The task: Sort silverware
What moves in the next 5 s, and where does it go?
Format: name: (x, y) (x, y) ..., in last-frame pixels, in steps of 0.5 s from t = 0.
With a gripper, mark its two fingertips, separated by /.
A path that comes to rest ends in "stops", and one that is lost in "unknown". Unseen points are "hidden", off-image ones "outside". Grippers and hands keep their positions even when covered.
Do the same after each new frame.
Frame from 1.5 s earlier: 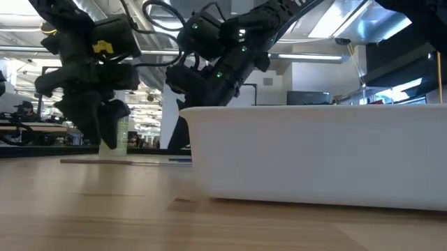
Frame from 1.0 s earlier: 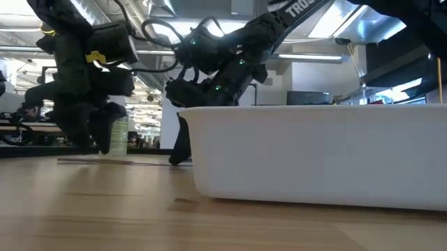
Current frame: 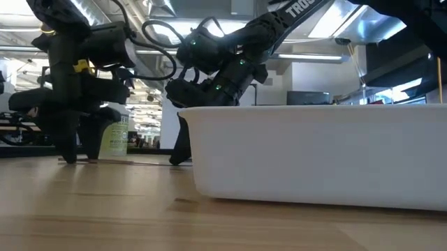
robot's left gripper: (92, 165)/(72, 167) (92, 164)/(74, 166) (87, 164)/(77, 166) (87, 165)/(76, 166) (84, 165)/(78, 166) (84, 165)/(78, 166) (81, 166)/(75, 166) (76, 170)/(69, 171) (75, 171)/(68, 172) (76, 170)/(70, 171) (80, 164)/(74, 164)
robot's right gripper: (175, 164)/(175, 164) (174, 164)/(174, 164) (174, 164)/(174, 164) (173, 164)/(173, 164) (173, 164)/(173, 164) (171, 160)/(171, 160) (154, 117)/(155, 118) (178, 86)/(179, 86) (207, 25)/(207, 26) outside outside

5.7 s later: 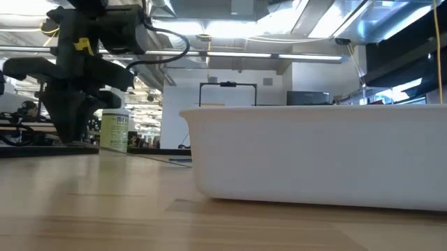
brown and blue knife: (120, 152) (126, 139) (114, 137) (119, 131) (141, 84) (194, 36) (257, 17) (321, 17) (351, 75) hidden hidden
robot's left gripper: (72, 143)/(66, 142) (79, 126)/(74, 125) (74, 124)/(69, 123) (69, 117)/(66, 116) (97, 80)/(95, 77) (148, 35)/(147, 31) (229, 12)/(229, 6) (271, 23)/(271, 14) (305, 76)/(306, 64) (306, 114)/(307, 104) (275, 135)/(280, 108)

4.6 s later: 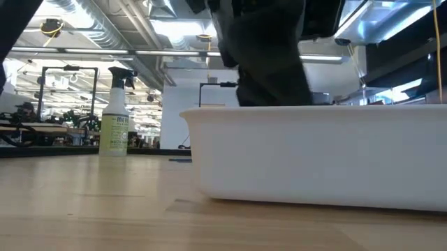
robot's left gripper: (300, 121)/(301, 110) (280, 122)/(287, 88) (282, 60)/(290, 49) (235, 102)/(237, 100) (214, 118)/(215, 116) (196, 152)/(197, 152) (198, 156)/(199, 157) (194, 158)/(195, 158) (189, 156)/(190, 156) (187, 157)/(187, 156) (178, 149)/(178, 149)
robot's right gripper: outside outside outside outside (260, 65)/(260, 65) (254, 118)/(254, 118) (247, 128)/(247, 128) (239, 135)/(239, 135) (241, 141)/(241, 141) (241, 144)/(241, 144) (241, 147)/(241, 147)

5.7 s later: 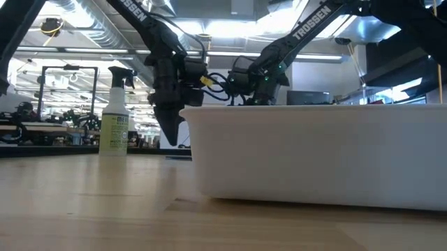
robot's left gripper: (174, 146)/(173, 145) (182, 145)/(179, 145) (186, 155)/(182, 156) (184, 156)/(180, 158) (180, 160)/(177, 162) (178, 161)/(176, 162) (178, 161)/(176, 162) (178, 161)/(176, 162) (178, 162)/(176, 162) (178, 161)/(176, 162) (172, 153)/(171, 154)
robot's right gripper: (245, 160)/(245, 160) (247, 162)/(247, 162) (248, 162)/(248, 162) (248, 162)/(248, 162) (248, 162)/(248, 162) (248, 162)/(248, 162) (247, 161)/(247, 161) (247, 161)/(247, 161) (247, 161)/(247, 161) (247, 148)/(247, 148) (257, 137)/(257, 137)

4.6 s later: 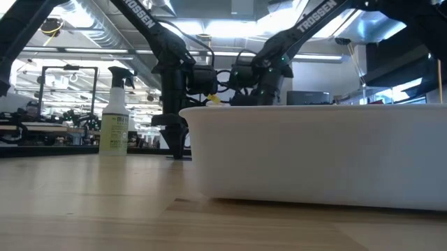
robot's left gripper: (178, 160)/(176, 161) (171, 150)/(170, 151) (187, 119)/(186, 119) (197, 98)/(197, 97) (202, 106)/(203, 106) (198, 131)/(197, 132) (198, 154)/(196, 155) (200, 152)/(199, 153) (200, 152)/(198, 153) (212, 148)/(209, 150) (210, 158)/(205, 159)
robot's right gripper: (248, 148)/(248, 148) (258, 129)/(258, 129) (264, 82)/(264, 82) (288, 49)/(288, 49) (276, 48)/(276, 48) (247, 94)/(247, 94) (249, 104)/(249, 104) stops

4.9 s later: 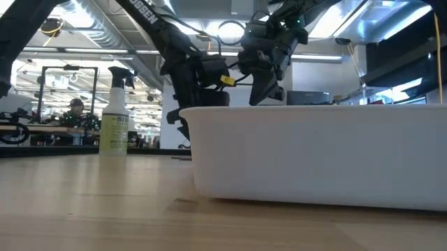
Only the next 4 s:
blue utensil: (198, 158) (196, 159) (192, 159) (188, 159) (187, 159) (186, 155) (187, 158) stops
robot's left gripper: (210, 155)/(205, 156) (206, 162)/(201, 163) (190, 165)/(189, 165) (187, 166)/(185, 167) (186, 168)/(185, 169) (188, 154)/(188, 154) (188, 145)/(187, 146) (181, 160)/(178, 161) (189, 159)/(187, 160)
robot's right gripper: (250, 102)/(250, 102) (252, 102)/(252, 102) (252, 102)/(252, 102) (252, 102)/(252, 102) (252, 102)/(252, 102) (261, 81)/(261, 81) (278, 62)/(278, 62) (268, 102)/(268, 102) (268, 116)/(268, 116)

